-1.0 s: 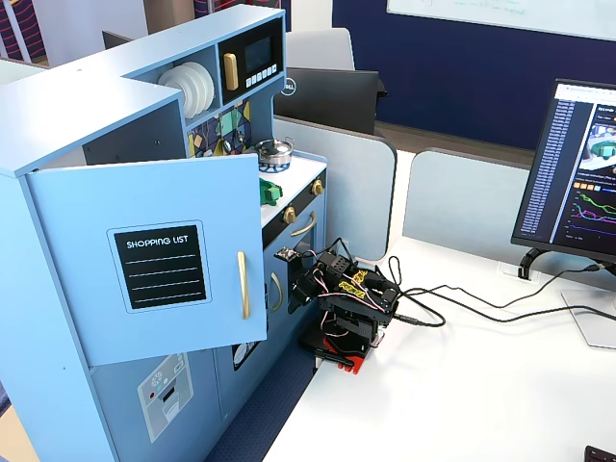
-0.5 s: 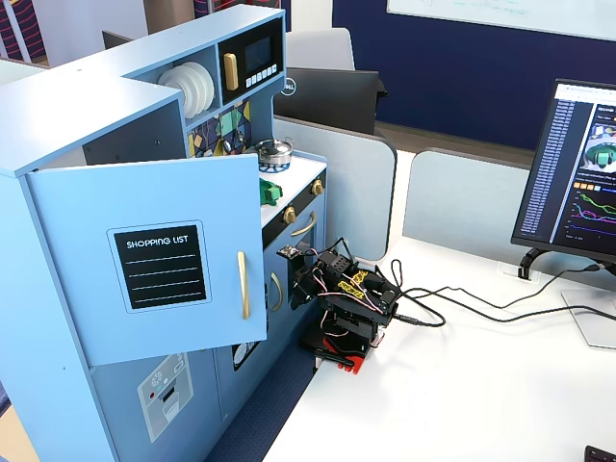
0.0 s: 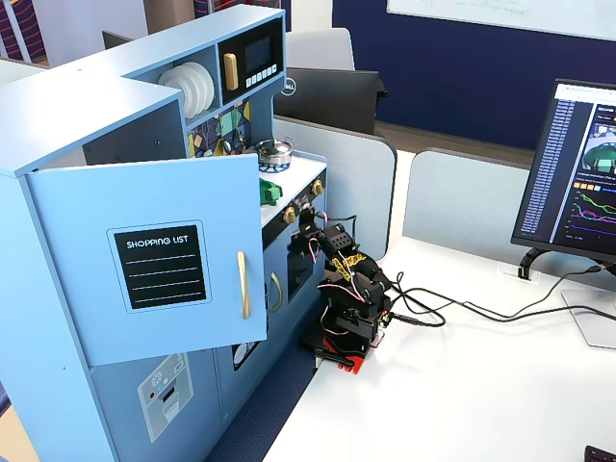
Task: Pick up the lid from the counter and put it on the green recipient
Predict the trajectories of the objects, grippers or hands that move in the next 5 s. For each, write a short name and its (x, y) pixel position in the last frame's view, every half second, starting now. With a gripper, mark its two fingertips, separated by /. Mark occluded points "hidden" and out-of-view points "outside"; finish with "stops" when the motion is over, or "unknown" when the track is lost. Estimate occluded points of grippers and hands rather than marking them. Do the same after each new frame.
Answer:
black robot gripper: (291, 256)/(294, 255) (283, 217)/(286, 216) (270, 205)/(276, 202) (259, 206)/(276, 197) (252, 202)/(271, 189) (246, 200)/(263, 186) (246, 201)/(258, 190) (241, 192)/(251, 184) (236, 184)/(244, 178) (232, 187)/(239, 182) (230, 189)/(237, 184)

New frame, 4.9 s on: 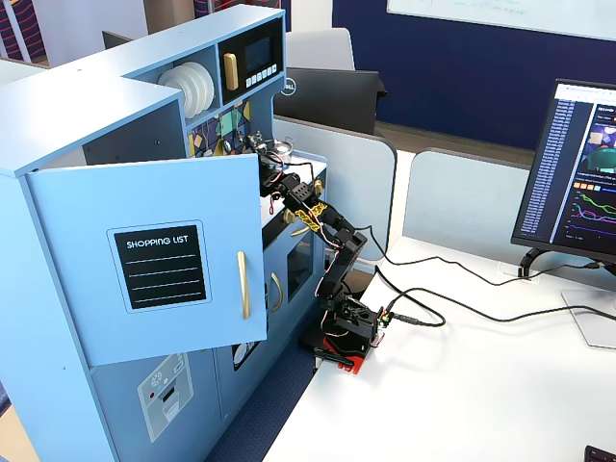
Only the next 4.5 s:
black robot gripper: (230, 189)/(237, 184) (229, 190)/(236, 185) (228, 197)/(237, 192) (228, 187)/(240, 179) (228, 176)/(244, 167) (259, 237)/(271, 230) (283, 289)/(290, 286) (291, 314)/(294, 313) stops

